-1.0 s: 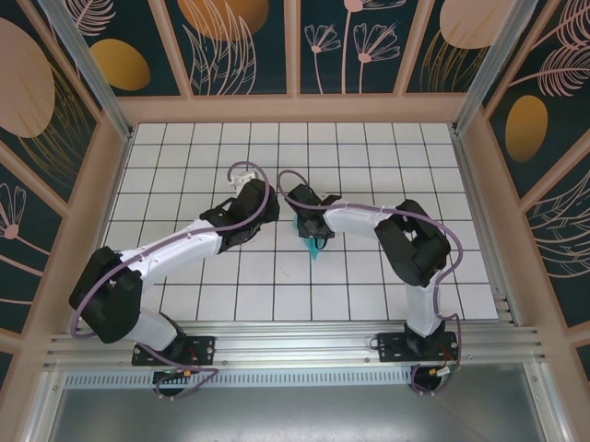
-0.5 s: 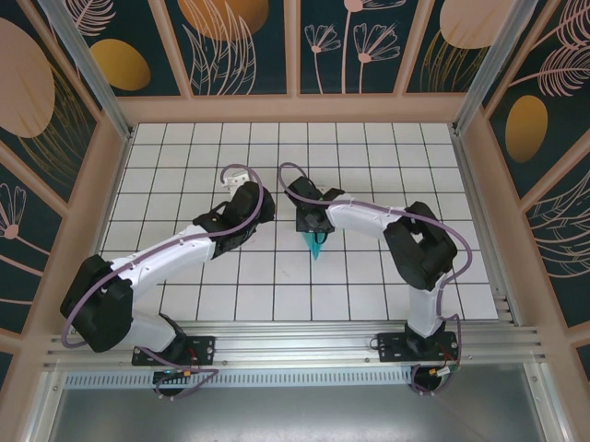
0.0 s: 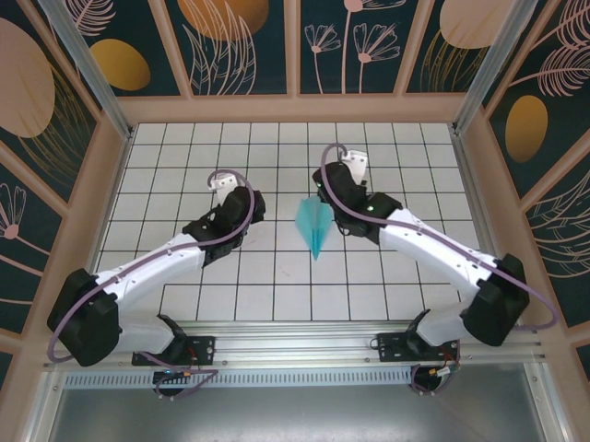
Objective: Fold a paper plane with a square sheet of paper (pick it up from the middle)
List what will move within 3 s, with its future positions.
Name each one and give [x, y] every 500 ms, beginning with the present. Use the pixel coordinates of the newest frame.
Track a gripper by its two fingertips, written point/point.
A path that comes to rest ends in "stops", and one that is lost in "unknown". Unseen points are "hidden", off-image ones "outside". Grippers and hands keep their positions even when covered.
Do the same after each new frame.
robot's left gripper: [237, 202]/[254, 196] [191, 206]/[224, 193] [165, 210]/[197, 194] [158, 211]/[190, 195] [146, 209]/[177, 193] [148, 213]/[180, 200] [151, 207]/[183, 198]
robot's right gripper: [330, 178]/[350, 182] [403, 196]/[426, 205] [398, 195]/[419, 199] [401, 202]/[426, 206] [399, 198]/[430, 202] stops

